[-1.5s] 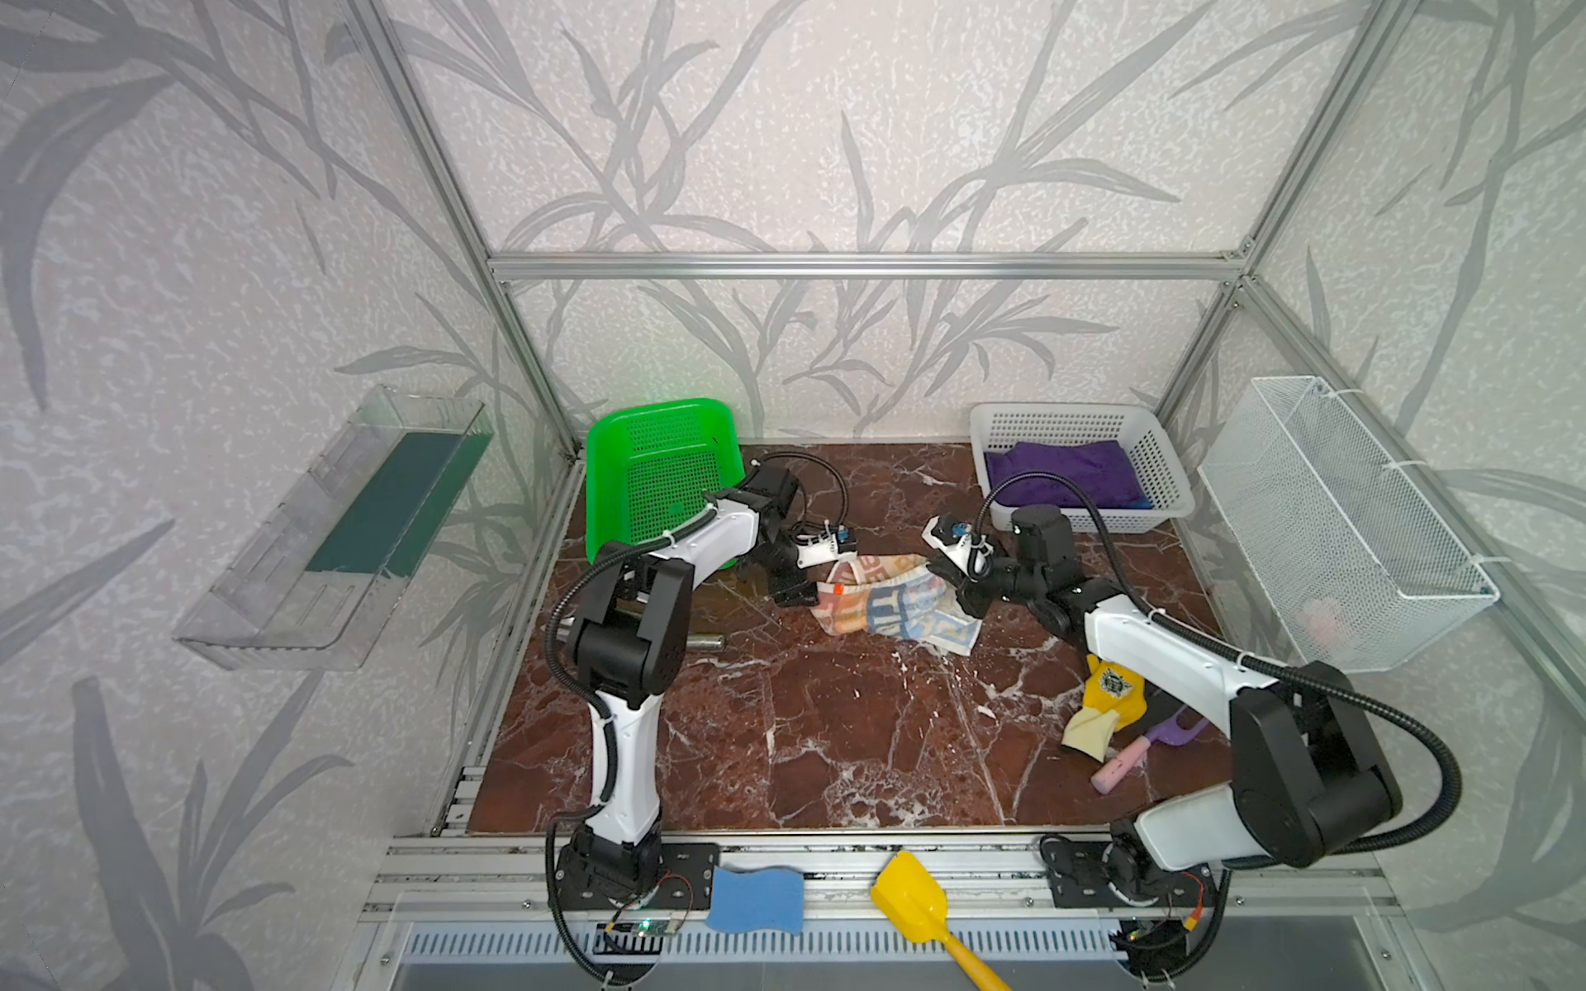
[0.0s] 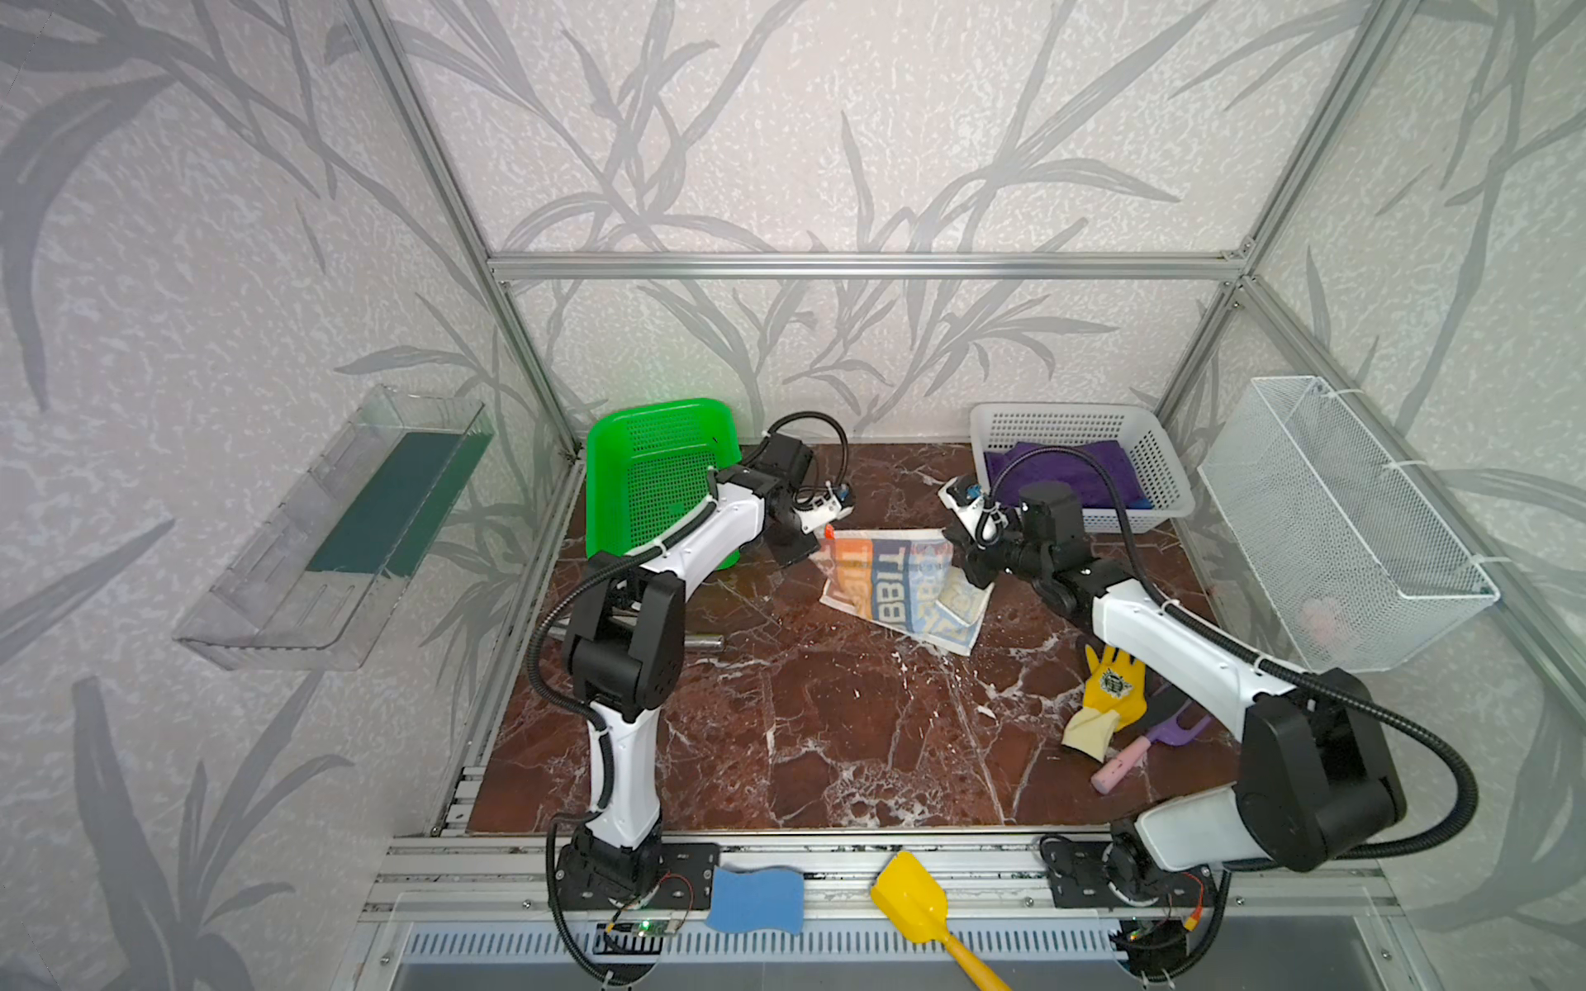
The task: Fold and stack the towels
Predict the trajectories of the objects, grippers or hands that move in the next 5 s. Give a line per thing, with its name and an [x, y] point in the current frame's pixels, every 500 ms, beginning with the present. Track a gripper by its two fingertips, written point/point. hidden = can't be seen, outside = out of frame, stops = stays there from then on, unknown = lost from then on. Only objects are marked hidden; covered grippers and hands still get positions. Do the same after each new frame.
striped lettered towel: [902, 585] [902, 573] [902, 562] [895, 576] [885, 591] [880, 592] [880, 605] [880, 626] [881, 638] [884, 642] [887, 650]
robot's left gripper: [802, 546]/[802, 546] [795, 437]/[795, 437] [788, 459]/[788, 460] [782, 468]/[782, 468] [792, 456]/[792, 456] [799, 482]/[799, 482] [802, 509]/[803, 509] [801, 565]/[801, 565] [808, 601]/[808, 601] [805, 632]/[805, 632] [805, 642]/[806, 642]
robot's right gripper: [946, 532]/[946, 532] [980, 434]/[980, 434] [1028, 446]/[1028, 446] [1021, 445]/[1021, 445] [972, 440]/[972, 440] [945, 477]/[945, 477] [954, 506]/[954, 506] [962, 557]/[962, 557] [972, 615]/[972, 615] [970, 639]/[970, 638] [964, 675]/[964, 675]

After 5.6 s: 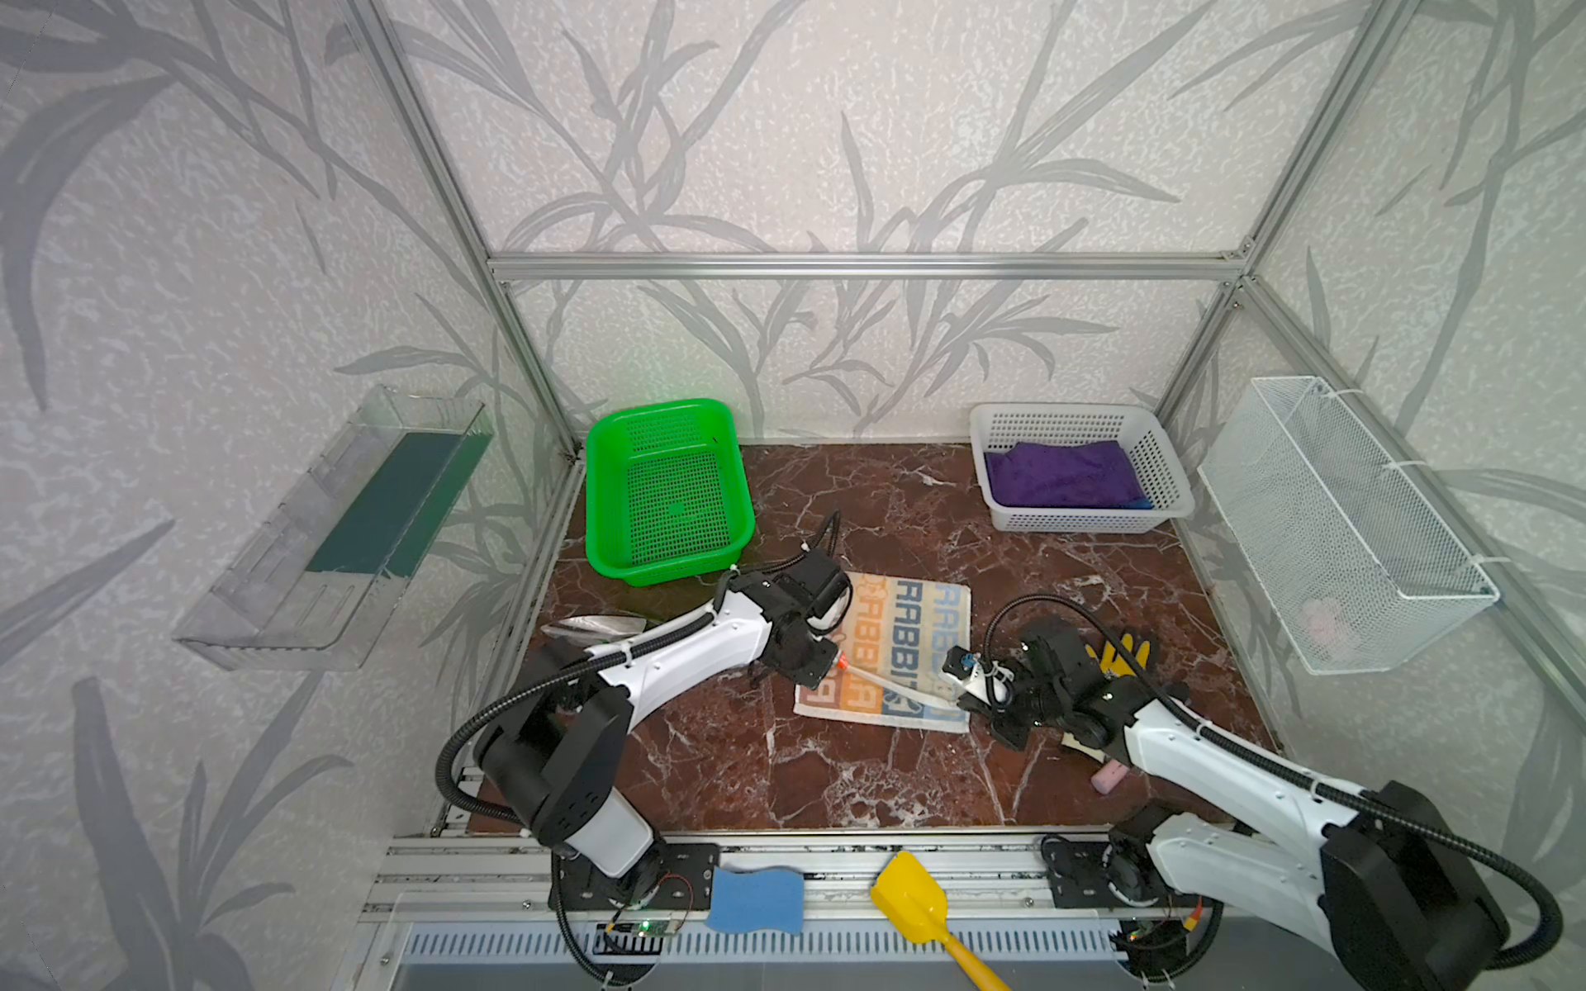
striped lettered towel: [887, 654] [887, 654] [887, 654] [887, 654] [887, 654] [887, 654] [886, 653] [882, 652] [875, 605] [875, 618] [875, 631]
robot's left gripper: [807, 666]/[810, 668] [787, 668]/[821, 685] [771, 615]/[827, 643] [797, 546]/[836, 569] [815, 557]/[839, 572] [815, 567]/[833, 579] [827, 576]/[829, 577] [822, 579]/[822, 579] [808, 535]/[808, 535] [796, 551]/[796, 552] [806, 594]/[806, 594]
robot's right gripper: [961, 703]/[961, 703] [954, 730]/[959, 698] [949, 655]/[964, 625] [958, 608]/[976, 588] [959, 589]/[974, 575] [957, 598]/[970, 585] [959, 593]/[962, 591] [959, 589]/[959, 589] [952, 545]/[952, 545] [952, 556]/[952, 555] [959, 608]/[959, 608]

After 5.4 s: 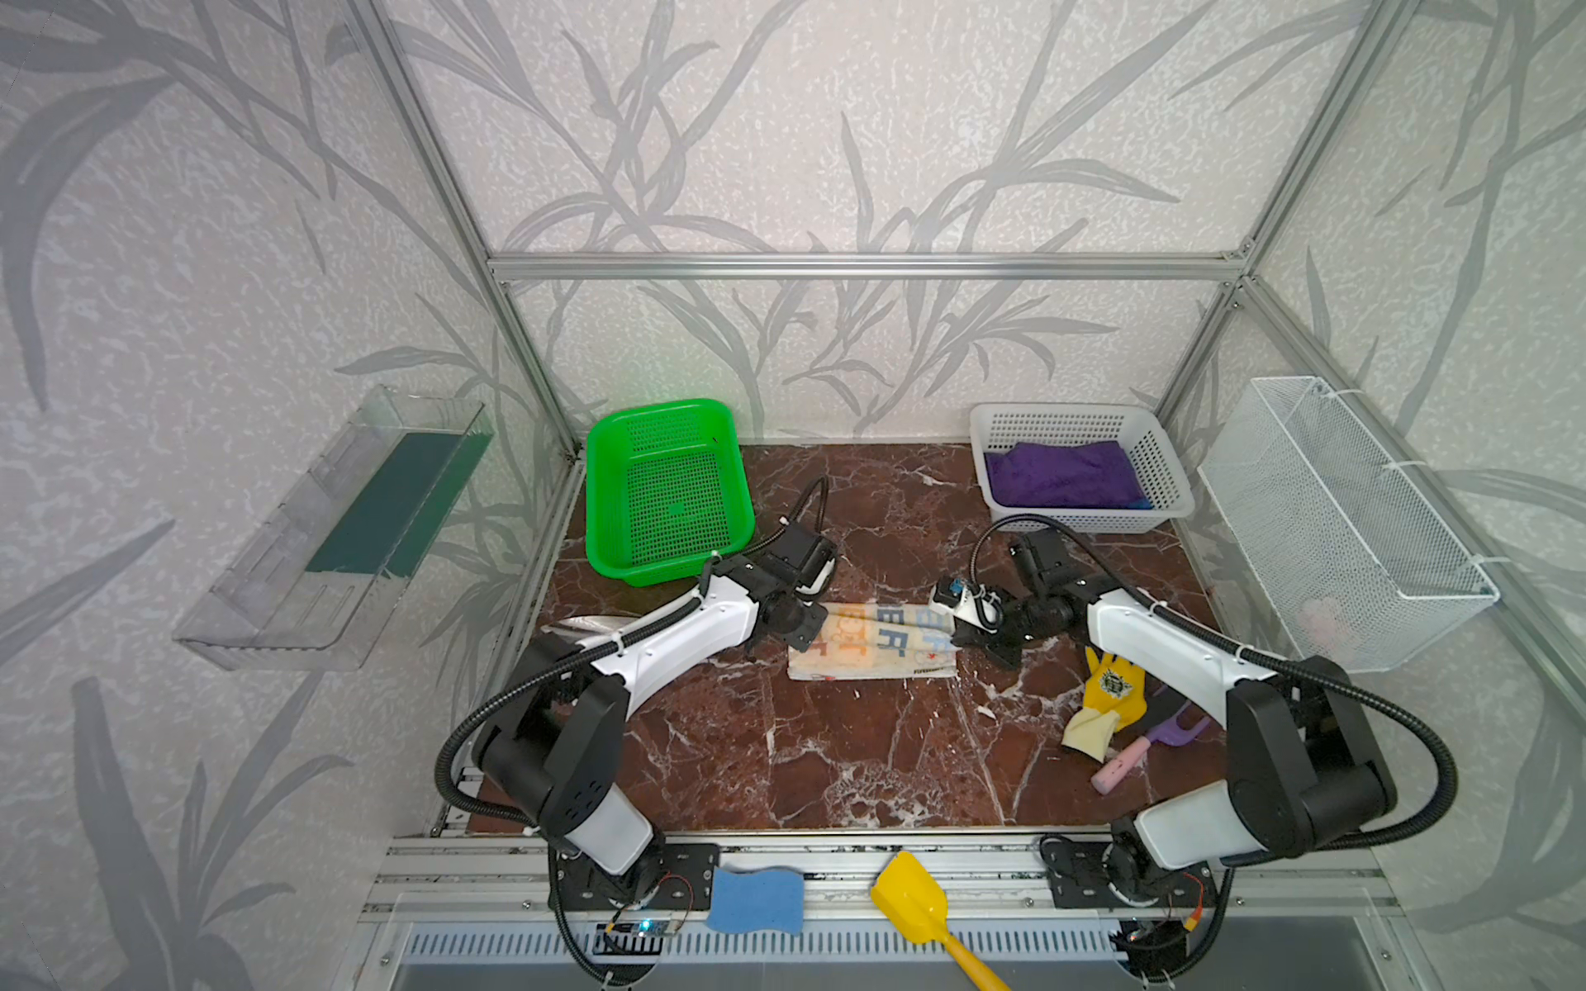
striped lettered towel: [875, 642] [875, 642] [877, 644] [878, 645] [880, 647] [885, 632] [894, 607] [913, 554] [954, 487] [990, 462] [1016, 463]
robot's left gripper: [798, 619]/[798, 619] [804, 639]/[804, 639] [774, 644]/[822, 671] [796, 637]/[831, 652] [806, 657]/[829, 666] [811, 656]/[830, 663] [808, 647]/[847, 662] [804, 625]/[852, 644] [798, 619]/[849, 640] stops
robot's right gripper: [954, 640]/[954, 640] [957, 658]/[957, 656] [957, 688]/[962, 664] [956, 624]/[976, 617] [947, 649]/[970, 649] [919, 638]/[936, 638] [925, 614]/[926, 614] [940, 507]/[942, 507] [983, 435]/[985, 434] [1041, 441]/[1043, 441] [1085, 431]/[1087, 431]

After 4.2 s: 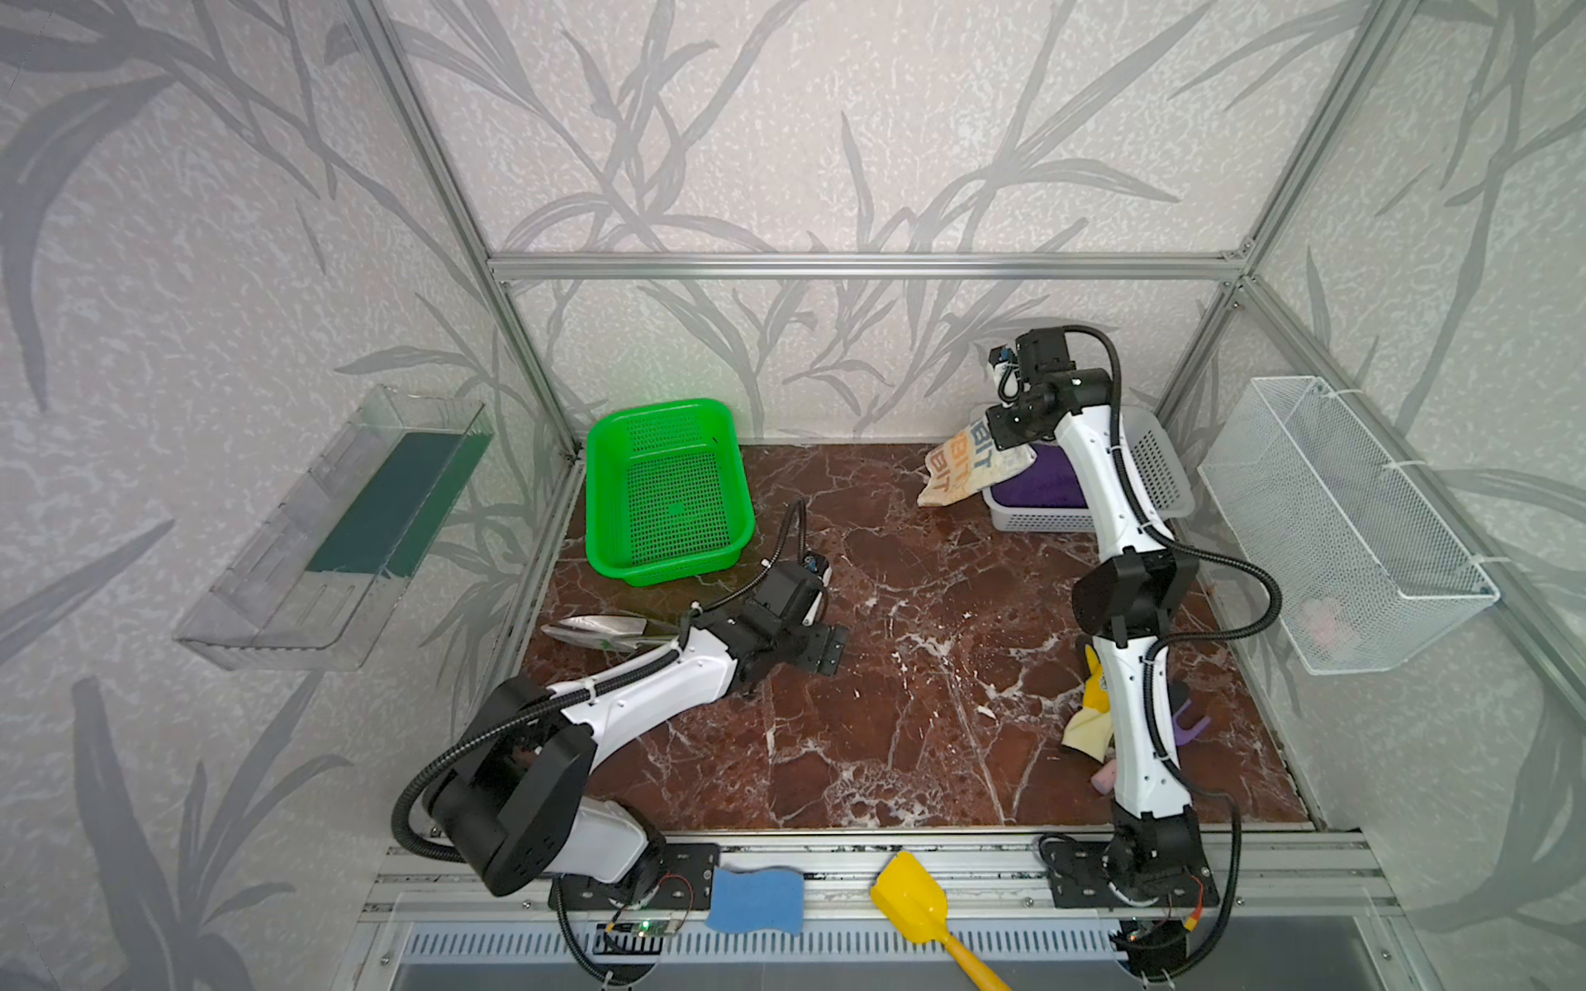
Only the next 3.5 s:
striped lettered towel: [974, 461] [1000, 462] [1027, 464] [1053, 466] stops
robot's left gripper: [792, 622]/[844, 642] [789, 620]/[841, 641] [791, 621]/[843, 641] [793, 621]/[845, 642] [794, 616]/[848, 637] [718, 583]/[779, 594] [631, 597]/[695, 595] [620, 580]/[680, 572]
robot's right gripper: [1003, 427]/[1004, 427] [1066, 438]/[1067, 437] [1085, 437]/[1087, 437] [1099, 452]/[1106, 450] [1073, 465]/[1123, 455] [1028, 438]/[1081, 422] [996, 532]/[1051, 517] [1006, 597]/[1061, 583]

